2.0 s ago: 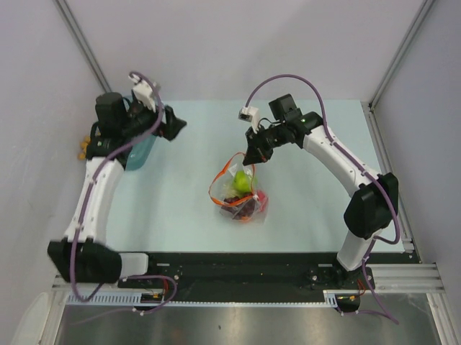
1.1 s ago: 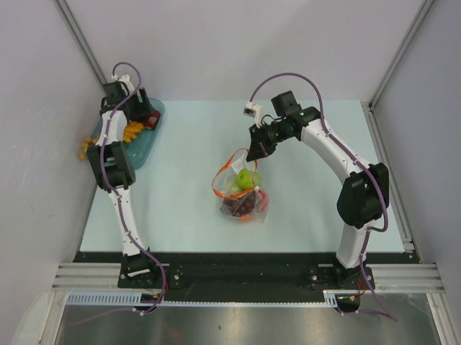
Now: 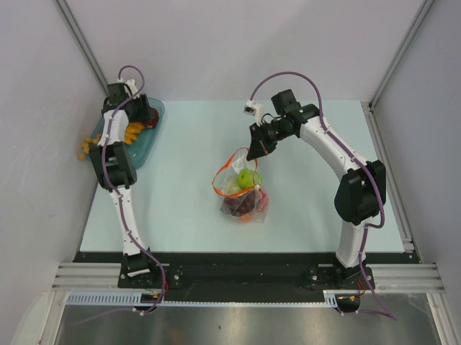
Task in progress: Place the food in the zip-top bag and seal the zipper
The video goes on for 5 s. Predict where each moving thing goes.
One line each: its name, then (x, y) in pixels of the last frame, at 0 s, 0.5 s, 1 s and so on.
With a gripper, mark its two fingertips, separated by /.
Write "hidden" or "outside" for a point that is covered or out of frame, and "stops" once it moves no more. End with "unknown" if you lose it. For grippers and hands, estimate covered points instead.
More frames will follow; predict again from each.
dark red apple: (151, 117) (151, 117) (151, 117) (151, 117) hidden hidden (195, 126) (219, 157) (227, 183) (229, 190) (230, 190)
robot's left gripper: (142, 119)/(153, 116) (125, 101)/(143, 99) (134, 117)/(154, 117) (140, 119)/(159, 124) (144, 122)/(156, 126) (132, 109)/(145, 113) (149, 117)/(162, 124) (212, 162)/(216, 178) (212, 170)/(215, 194) (213, 183)/(209, 198) (220, 194)/(220, 195)
robot's right gripper: (248, 159)/(248, 159) (247, 159)/(247, 159) (246, 160)/(246, 160) (245, 159)/(245, 159) (245, 158)/(245, 158) (245, 158)/(245, 158) (246, 161)/(246, 161) (244, 166)/(244, 166) stops

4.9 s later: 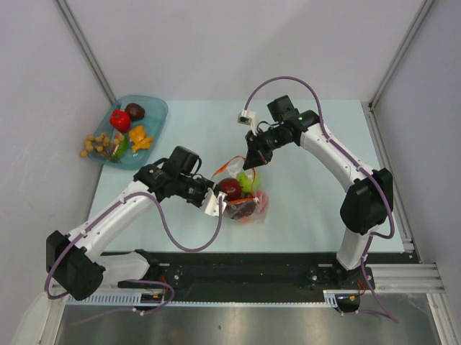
clear zip-top bag with orange zipper: (241, 191) (236, 185) (236, 184) (236, 183) (236, 180) (239, 183) (241, 186) stops
dark red apple: (230, 190) hidden (220, 180) (220, 179) (221, 178) (225, 180) (226, 183) stops
robot's left gripper: (220, 193)/(216, 202) (227, 181)/(227, 181) (216, 192)/(216, 192) (216, 186)/(216, 186) (216, 186)/(216, 186) (215, 174)/(221, 195) (255, 170)/(254, 187) (263, 173)/(261, 187) (266, 176)/(264, 188) (265, 183)/(265, 183) (249, 179)/(249, 179)
robot's right gripper: (244, 168)/(244, 168) (238, 161)/(238, 161) (253, 169)/(260, 154) (262, 203)/(269, 183) (254, 186)/(255, 182) (261, 181)/(261, 181) (262, 186)/(262, 186) (264, 187)/(264, 187) (266, 185)/(266, 185) (266, 184)/(266, 184) (269, 182)/(269, 182)

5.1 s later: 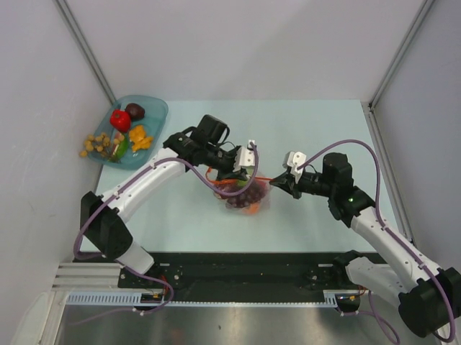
clear zip-top bag with orange zipper: (241, 189) (242, 186) (235, 187) (236, 194) (242, 196) (242, 195) (244, 195) (247, 195) (249, 195) stops
dark red apple: (226, 187) (224, 186) (216, 186) (220, 191) (225, 194) (225, 195) (229, 191) (232, 191) (234, 191) (232, 193) (235, 195)
robot's left gripper: (246, 178)/(246, 178) (232, 174)/(231, 175) (210, 175)/(210, 176) (227, 180)/(227, 180) (232, 182)/(231, 185) (235, 179)/(234, 185) (226, 175)/(226, 177) (208, 169)/(212, 188) (223, 176)/(223, 183) (216, 177)/(216, 177) (212, 170)/(210, 187)
robot's right gripper: (270, 181)/(270, 181) (280, 179)/(280, 179) (289, 176)/(289, 176) (252, 197)/(259, 171) (247, 185)/(247, 185) (247, 186)/(247, 186) (250, 185)/(250, 185) (256, 184)/(256, 184) (258, 185)/(258, 185) stops

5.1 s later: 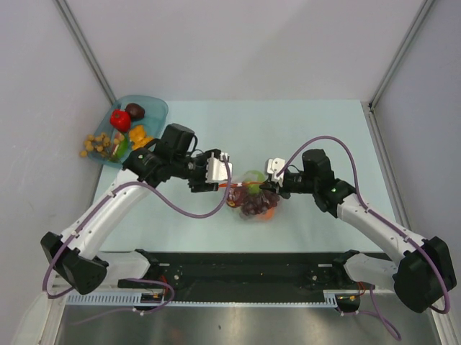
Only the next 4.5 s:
clear zip-top bag with orange zipper: (252, 196) (253, 196) (253, 196) (254, 194) (256, 191) (253, 176) (251, 170) (251, 189) stops
dark red apple: (236, 196) (235, 194) (235, 193) (238, 189) (240, 188) (240, 175) (240, 177) (236, 198) stops
robot's left gripper: (220, 169)/(218, 187) (242, 178)/(241, 189) (233, 181)/(233, 181) (215, 178)/(215, 179) (216, 177)/(216, 177) (219, 148)/(219, 149) (211, 194)/(211, 194) (214, 203)/(216, 223) (197, 138)/(213, 156) (161, 129)/(182, 131)
robot's right gripper: (259, 186)/(259, 186) (260, 186)/(260, 186) (261, 186)/(261, 186) (264, 184)/(264, 184) (265, 181)/(265, 181) (265, 149)/(265, 149) (257, 194)/(257, 191) (274, 229)/(271, 208) (288, 176)/(303, 155) (322, 141)/(342, 138)

